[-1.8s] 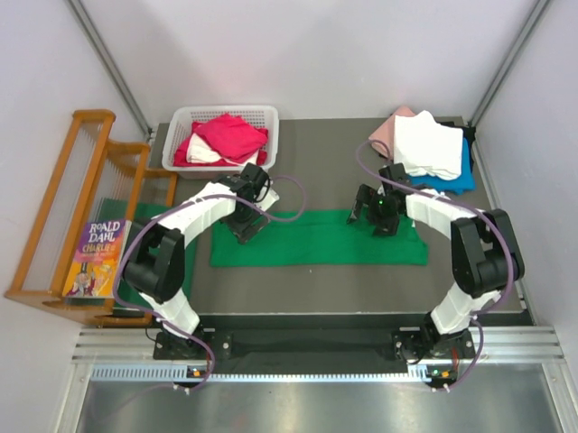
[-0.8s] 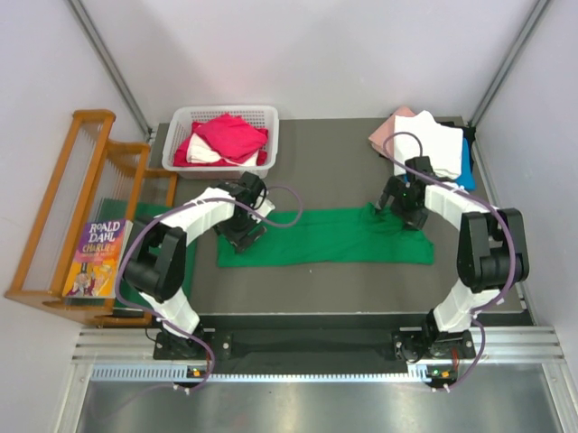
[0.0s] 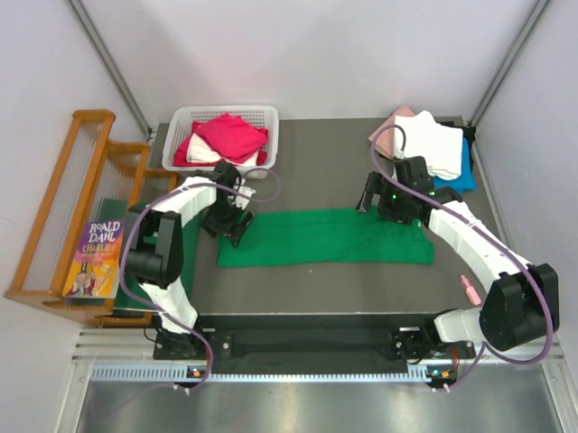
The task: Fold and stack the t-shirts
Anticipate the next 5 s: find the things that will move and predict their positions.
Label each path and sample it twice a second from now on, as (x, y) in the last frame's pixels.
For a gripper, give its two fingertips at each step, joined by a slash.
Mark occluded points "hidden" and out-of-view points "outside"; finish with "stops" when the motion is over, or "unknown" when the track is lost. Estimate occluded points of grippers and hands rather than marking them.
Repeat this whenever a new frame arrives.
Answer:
green t-shirt: (325, 237) (325, 237) (325, 237) (325, 237) (325, 237) (325, 237) (325, 237) (325, 237) (325, 237) (325, 237) (313, 227)
robot's left gripper: (216, 237)/(236, 247) (220, 240)/(240, 245) (214, 243)/(234, 248) (232, 215)/(250, 227) (230, 219)/(245, 238) (231, 212)/(246, 230) (231, 218)/(245, 237) (231, 219)/(245, 238) (229, 222)/(243, 241) (224, 235)/(236, 256) (225, 237)/(237, 258)
robot's right gripper: (358, 209)/(386, 217) (359, 217)/(388, 225) (365, 239)/(394, 248) (374, 245)/(404, 256) (378, 237)/(407, 248) (379, 233)/(409, 245) (383, 229)/(413, 241) (383, 243)/(413, 252) (379, 239)/(410, 244) (378, 238)/(409, 240) (362, 215)/(391, 217)

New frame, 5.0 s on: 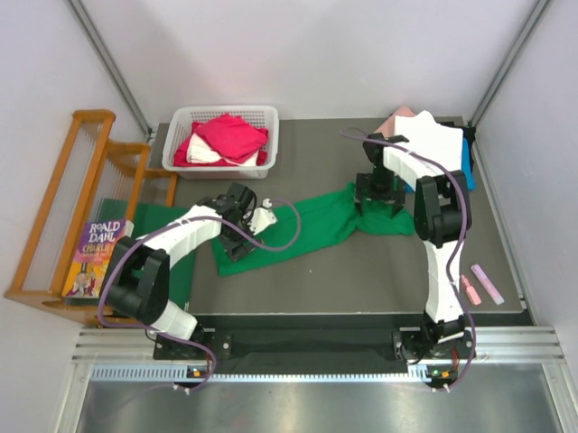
green t-shirt: (312, 226) (291, 218) (284, 217) (284, 217) (285, 216) (285, 214) (285, 215) (287, 213) (296, 209) (291, 215) (286, 214)
robot's left gripper: (225, 237)/(237, 258) (227, 229)/(240, 250) (227, 229)/(240, 250) (227, 230)/(239, 251) (217, 230)/(230, 251) (217, 224)/(229, 245) (220, 215)/(233, 236) (219, 209)/(231, 229) (218, 215)/(229, 236) (248, 244)/(254, 268) (258, 253)/(265, 277)
robot's right gripper: (362, 215)/(391, 217) (341, 189)/(368, 191) (325, 182)/(350, 183) (330, 167)/(358, 168) (329, 196)/(356, 199) (328, 191)/(353, 197) (321, 179)/(344, 189) (327, 181)/(350, 190) (344, 175)/(368, 186) (338, 165)/(359, 177) (332, 150)/(347, 166)

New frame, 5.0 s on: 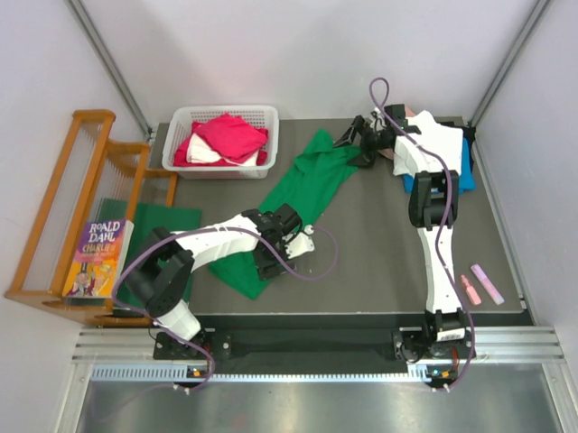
green t-shirt: (285, 214) (286, 213) (287, 212) (287, 212) (287, 212) (287, 212) (291, 213) (299, 214) stops
robot's left gripper: (259, 254)/(266, 277) (289, 247)/(297, 269) (241, 213)/(258, 234) (191, 212)/(217, 224) (176, 215)/(203, 218) stops
robot's right gripper: (331, 149)/(346, 165) (334, 137)/(345, 154) (333, 139)/(349, 152) (275, 191)/(297, 191) (242, 274)/(265, 265) (226, 282)/(249, 274) (239, 285)/(261, 281) (276, 283)/(300, 281) (253, 298)/(277, 283) (291, 275)/(313, 251) (275, 298)/(289, 268)

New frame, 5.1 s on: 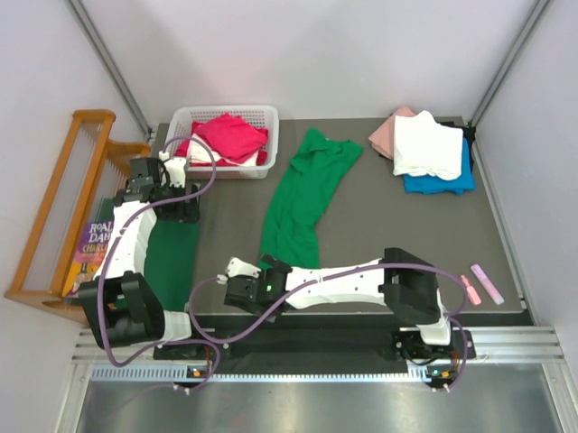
green t-shirt: (303, 211) (303, 211) (303, 211) (303, 211) (303, 211) (303, 211) (303, 213) (303, 233) (303, 246) (303, 239) (304, 230)
robot's right gripper: (273, 301)/(288, 271) (273, 306)/(288, 277) (273, 286)/(292, 261) (272, 295)/(288, 273) (273, 296)/(284, 282) (274, 294)/(282, 284) (281, 285)/(281, 285) (280, 319)/(280, 319) (279, 332)/(280, 332) (278, 304)/(278, 304) (285, 282)/(285, 282)

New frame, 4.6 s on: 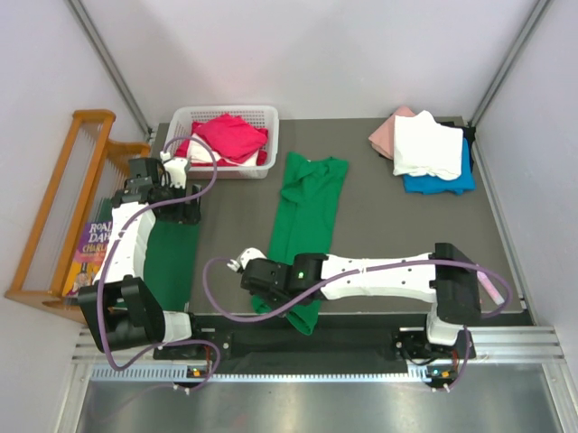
green t-shirt: (303, 238) (304, 228) (306, 221) (306, 219) (306, 218) stops
robot's left gripper: (173, 215)/(200, 218) (174, 215)/(200, 219) (174, 218)/(200, 222) (175, 221)/(201, 225) (175, 221)/(201, 225) (176, 222)/(202, 227) (176, 223)/(202, 228) (192, 231)/(215, 239) (227, 242)/(245, 258) (263, 244)/(277, 264) (270, 241)/(284, 261)
robot's right gripper: (277, 303)/(278, 303) (288, 275)/(288, 274) (300, 237)/(300, 237) (304, 227)/(304, 226) (298, 222)/(303, 219) (300, 198)/(327, 184) (275, 238)/(297, 226) (290, 237)/(313, 234) (286, 206)/(302, 214) (280, 171)/(288, 188) (288, 154)/(294, 172)

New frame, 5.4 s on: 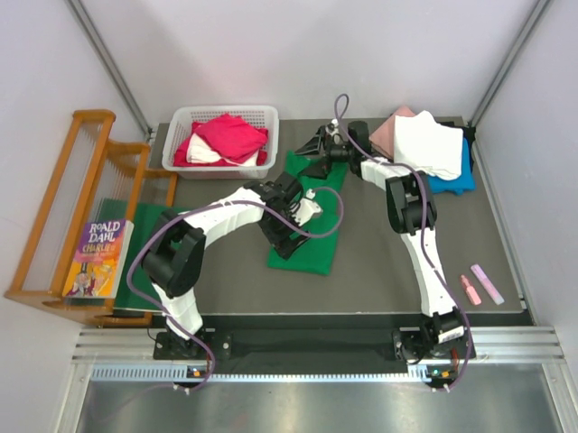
green t-shirt: (308, 214) (308, 214) (308, 214) (308, 214) (308, 214) (309, 214) (309, 214) (309, 214) (306, 219) (300, 231) (293, 239)
robot's left gripper: (274, 238)/(288, 259) (273, 235)/(287, 255) (262, 230)/(277, 247) (257, 253)/(273, 267) (256, 258)/(273, 271) (263, 258)/(279, 270) (265, 260)/(278, 269) (272, 265)/(274, 266) (272, 266)/(272, 266) (264, 265)/(264, 265) (259, 264)/(260, 264)
robot's right gripper: (294, 154)/(299, 172) (298, 160)/(307, 174) (311, 211)/(332, 215) (316, 263)/(340, 267) (314, 268)/(330, 271) (315, 270)/(327, 272) (316, 271)/(325, 273) (316, 271)/(323, 272) (321, 273)/(322, 274) (326, 280)/(327, 281) (334, 287)/(338, 288)

